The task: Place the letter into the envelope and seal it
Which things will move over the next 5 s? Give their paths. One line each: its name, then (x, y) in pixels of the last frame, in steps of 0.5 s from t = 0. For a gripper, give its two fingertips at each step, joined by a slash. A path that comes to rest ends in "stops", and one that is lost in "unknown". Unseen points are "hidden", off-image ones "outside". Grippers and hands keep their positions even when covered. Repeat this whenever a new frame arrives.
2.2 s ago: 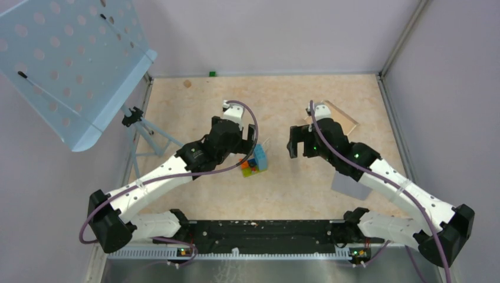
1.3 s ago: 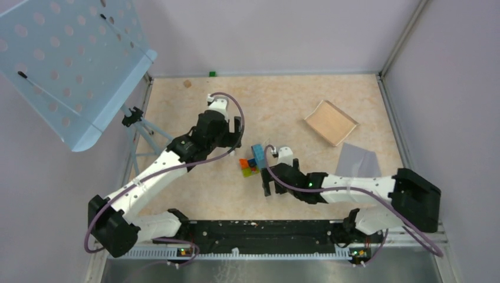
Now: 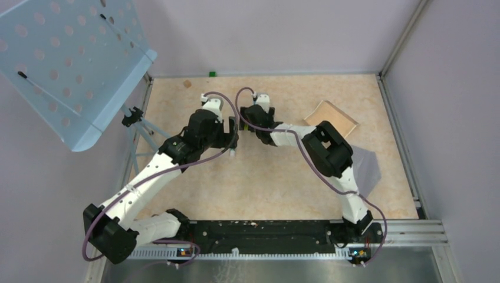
colourful toy block model: (252, 122) (242, 112) (232, 101) stops
cream paper letter: (331, 123) (331, 123) (331, 123) (331, 123) (330, 123) (330, 123) (320, 131) (285, 145) (277, 157) stops
robot's left gripper: (214, 134)/(237, 136) (215, 122)/(238, 124) (215, 121)/(238, 123) (216, 122)/(239, 124) (222, 127)/(243, 129) (224, 128)/(245, 130) (224, 134)/(244, 133) (226, 145)/(245, 143) (238, 153)/(255, 151) (253, 161)/(266, 160) (257, 161)/(273, 161)
robot's right gripper: (242, 123)/(262, 122) (218, 112)/(237, 111) (219, 111)/(237, 109) (243, 106)/(264, 103) (300, 124)/(321, 122) (308, 132)/(320, 131) (305, 129)/(305, 129) (268, 135)/(268, 135) (284, 153)/(284, 154) (289, 151)/(300, 157) (283, 148)/(295, 157)

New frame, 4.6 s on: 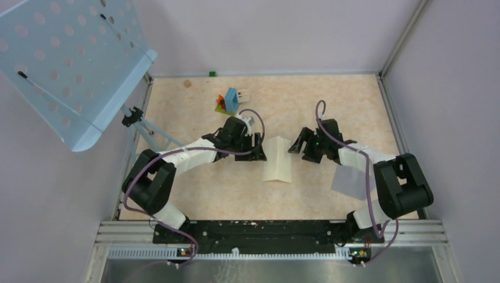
cream paper letter: (277, 159) (276, 159) (273, 158) (266, 160) (260, 163) (256, 163) (255, 155) (255, 143) stops
grey envelope: (356, 171) (356, 171) (356, 171) (356, 171) (356, 171) (356, 171) (356, 171) (356, 171) (356, 171) (352, 165) (321, 158)
robot's left gripper: (252, 160)/(266, 159) (259, 162)/(275, 162) (261, 162)/(277, 162) (261, 159)/(269, 158) (250, 167)/(261, 166) (252, 167)/(254, 167) (251, 158)/(251, 158) (254, 146)/(254, 146) stops
robot's right gripper: (289, 151)/(302, 157) (280, 146)/(291, 155) (268, 141)/(274, 154) (261, 142)/(266, 155) (252, 145)/(257, 159) (252, 146)/(260, 160) (265, 128)/(274, 138) (312, 131)/(330, 144) (349, 153)/(365, 170) (344, 150)/(358, 166) (307, 145)/(325, 156)

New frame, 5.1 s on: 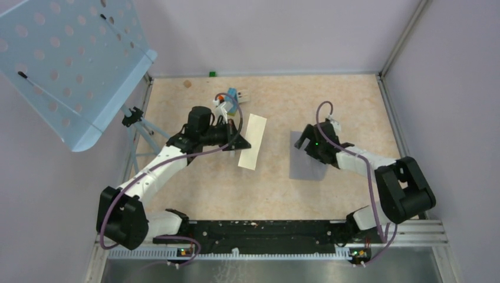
cream paper letter: (252, 141) (247, 138) (249, 134) (255, 130) (260, 125) (273, 129) (293, 148) (301, 157) (296, 157) (286, 155) (279, 156)
grey envelope: (310, 156) (291, 161) (283, 163) (283, 163) (283, 163) (283, 163) (283, 163) (283, 163) (281, 163) (273, 162) (268, 163)
robot's left gripper: (250, 145)/(250, 145) (245, 143)/(245, 143) (251, 133)/(251, 133) (259, 130)/(259, 130) (260, 128)/(260, 128) (260, 133)/(262, 132) (253, 149)/(264, 148) (259, 166)/(267, 166) (258, 177)/(263, 176) (252, 187)/(256, 186) (255, 142)/(258, 141)
robot's right gripper: (296, 145)/(313, 155) (273, 150)/(289, 162) (273, 114)/(289, 122) (260, 120)/(267, 122) (261, 127)/(264, 129) (267, 129)/(267, 129) (294, 154)/(294, 154) (302, 156)/(302, 156) (297, 158)/(297, 158) (283, 157)/(283, 157) (277, 155)/(278, 155)

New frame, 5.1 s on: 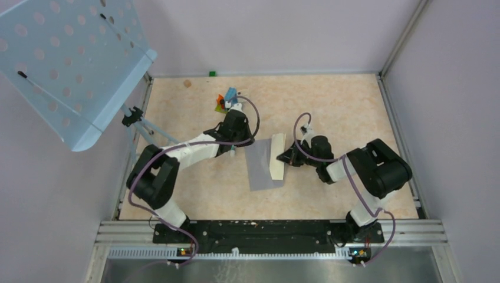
cream paper letter: (277, 156) (275, 156) (276, 161) (275, 163) (273, 163) (272, 163) (271, 163) (269, 163) stops
robot's left gripper: (252, 140)/(254, 140) (251, 147)/(251, 147) (249, 147)/(249, 147) (250, 147)/(250, 147) (246, 152)/(249, 150) (245, 165)/(246, 165) (248, 165)/(249, 165) stops
robot's right gripper: (277, 157)/(277, 157) (275, 157)/(275, 157) (276, 163)/(277, 163) (274, 164)/(274, 164) (272, 163)/(272, 163) (272, 163)/(272, 163) (268, 163)/(268, 163) (269, 160)/(276, 161) (276, 159)/(278, 160) (272, 160)/(273, 160) (270, 158)/(272, 158)

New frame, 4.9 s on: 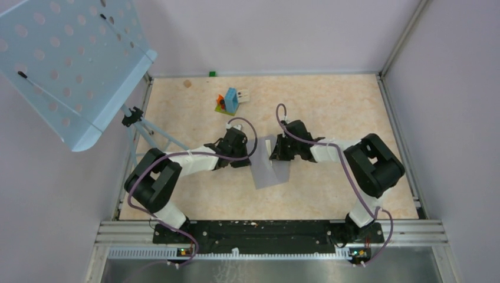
green and white glue stick: hidden hidden (233, 147) (233, 147) (233, 147) (233, 147) (233, 147) (233, 147) (233, 148) (234, 152) (244, 144)
robot's left gripper: (250, 164)/(250, 164) (244, 155)/(246, 155) (243, 149)/(247, 148) (244, 147)/(248, 146) (247, 143)/(250, 143) (250, 142)/(254, 141) (248, 135)/(256, 134) (225, 142)/(238, 142) (229, 143)/(238, 143) (233, 147)/(233, 147) (244, 140)/(244, 140)
robot's right gripper: (270, 158)/(270, 158) (269, 150)/(272, 150) (269, 145)/(273, 146) (269, 141)/(270, 141) (267, 142)/(268, 142) (266, 137)/(270, 139) (267, 132)/(273, 133) (271, 137)/(280, 139) (272, 143)/(281, 145) (262, 143)/(271, 144) (246, 145)/(258, 142)

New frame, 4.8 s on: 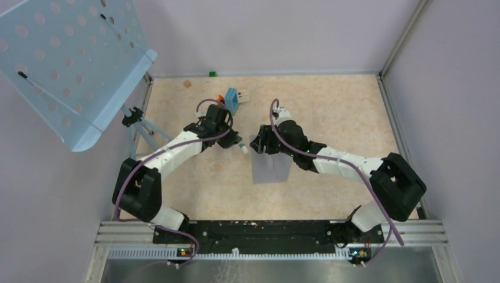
green and white glue stick: (241, 145) (248, 141) (250, 140) (251, 140) (251, 140) (264, 143) (278, 151) (282, 165) stops
robot's left gripper: (239, 140)/(239, 140) (247, 137)/(247, 137) (248, 140)/(248, 139) (248, 140)/(248, 138) (248, 138)/(249, 137) (241, 145)/(254, 131) (250, 126)/(262, 145) (275, 157)/(275, 178) (284, 160)/(283, 175) (284, 166)/(284, 178) (284, 169)/(284, 174)
robot's right gripper: (251, 144)/(262, 142) (246, 144)/(257, 141) (247, 141)/(254, 139) (247, 142)/(255, 140) (250, 145)/(255, 144) (259, 147)/(261, 147) (281, 155)/(284, 154) (285, 170)/(287, 168) (283, 172)/(286, 171) (283, 172)/(285, 171) (279, 172)/(290, 167)

